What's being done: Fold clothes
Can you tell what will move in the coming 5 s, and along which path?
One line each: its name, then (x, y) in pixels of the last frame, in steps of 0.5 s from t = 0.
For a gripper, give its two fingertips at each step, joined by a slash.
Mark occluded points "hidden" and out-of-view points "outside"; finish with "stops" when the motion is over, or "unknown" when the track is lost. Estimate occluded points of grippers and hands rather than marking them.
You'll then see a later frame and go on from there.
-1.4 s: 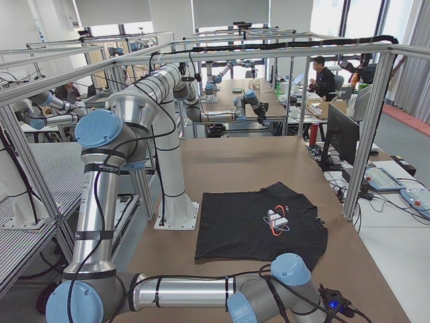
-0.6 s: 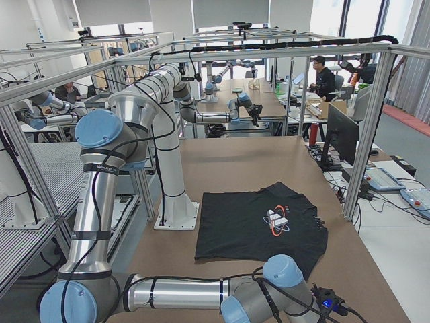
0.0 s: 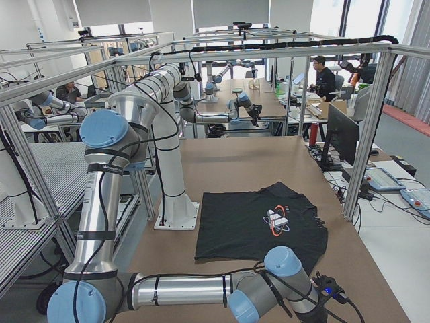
right gripper: outside outside (307, 265)/(309, 262) (307, 272)/(309, 269) (306, 282)/(308, 280) (306, 273)/(308, 271) (305, 256)/(307, 255) (301, 245)/(303, 244) (295, 239)/(296, 238) stops

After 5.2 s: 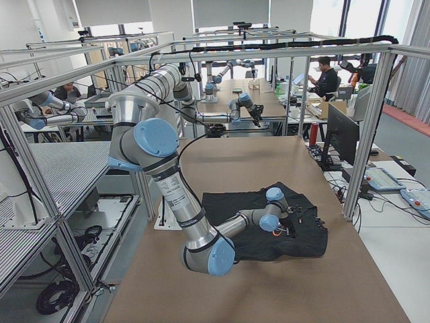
left gripper: (258, 127)/(261, 126) (259, 127)/(261, 126) (259, 128)/(262, 127) (264, 138)/(266, 137) (271, 153)/(272, 152) (278, 169)/(279, 167) (280, 176)/(280, 174) (280, 182)/(280, 180) stops
right gripper: (292, 238)/(294, 236) (279, 244)/(282, 241) (267, 249)/(270, 246) (264, 248)/(266, 246) (265, 244)/(268, 241) (266, 239)/(269, 237) stops

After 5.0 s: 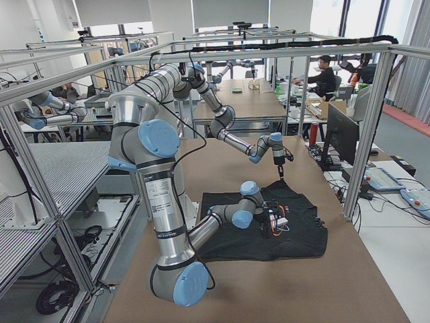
left gripper: (282, 180)/(283, 180) (285, 186)/(287, 186) (289, 192)/(290, 192) (288, 195)/(290, 193) (278, 194)/(280, 192) (258, 189)/(260, 188) (247, 187)/(249, 186) (245, 188)/(247, 187) (242, 188)/(244, 187) stops
right gripper: (266, 239)/(269, 237) (266, 240)/(268, 237) (265, 240)/(268, 238) (263, 240)/(266, 238) (254, 239)/(257, 237) (237, 239)/(240, 237) (211, 249)/(214, 247) (194, 259)/(197, 256) (188, 261)/(192, 258) (189, 261)/(192, 259) (192, 260)/(194, 259)

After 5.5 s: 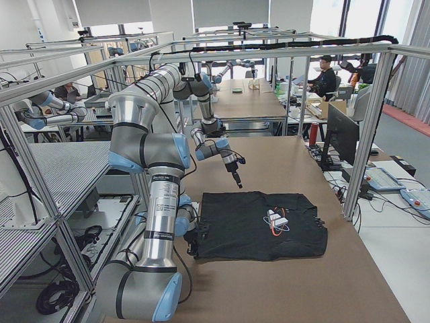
left gripper: (240, 188)/(242, 187) (224, 192)/(226, 190) (209, 194)/(211, 192) (207, 194)/(209, 193) (205, 194)/(207, 193) (203, 194)/(205, 192) (203, 190)/(204, 188) (203, 190)/(204, 188) (203, 194)/(205, 192) stops
right gripper: (195, 259)/(197, 258) (194, 257)/(196, 256) (194, 255)/(196, 254) (194, 255)/(196, 254) (194, 255)/(196, 254) (194, 254)/(195, 253) (193, 249)/(195, 248) stops

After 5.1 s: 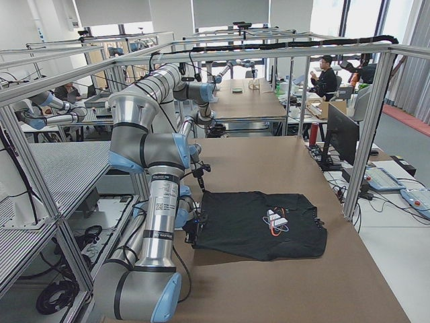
black printed T-shirt: (260, 225) (263, 225) (265, 224) (272, 224) (280, 223) (283, 223) (286, 223) (288, 224) stops
left gripper: (204, 192)/(205, 192) (209, 186)/(210, 185) (214, 179)/(216, 179) (232, 174)/(234, 174) (258, 170)/(260, 169) (271, 174)/(272, 173) (282, 178)/(284, 178) (287, 181)/(289, 180) (290, 182)/(292, 181) stops
right gripper: (193, 248)/(194, 247) (200, 240)/(202, 239) (208, 232)/(209, 232) (233, 231)/(235, 230) (271, 233)/(272, 233) (288, 239)/(289, 238) (304, 244)/(305, 243) (311, 244)/(313, 243) (309, 247)/(311, 245) (290, 251)/(293, 250) (272, 256)/(275, 254)

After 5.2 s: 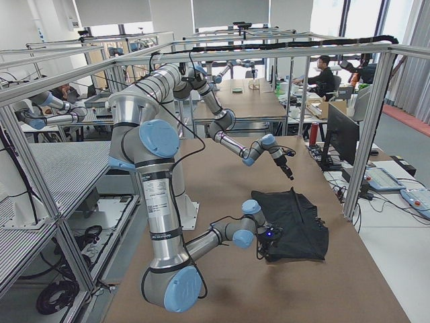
black printed T-shirt: (290, 226) (290, 226) (276, 228) (258, 231) (249, 232) (244, 233) (239, 234) stops
left gripper: (291, 180)/(294, 179) (291, 180)/(294, 178) (291, 179)/(293, 178) (290, 179)/(293, 178) (282, 183)/(284, 181) (268, 188)/(271, 186) (255, 193)/(258, 192) (250, 194)/(252, 193) (251, 192)/(252, 191) stops
right gripper: (263, 258)/(267, 256) (262, 258)/(264, 257) (243, 249)/(245, 248) (220, 238)/(222, 238) (215, 233)/(218, 232) (220, 229)/(222, 228) (224, 226)/(227, 224) (226, 224)/(229, 222) stops

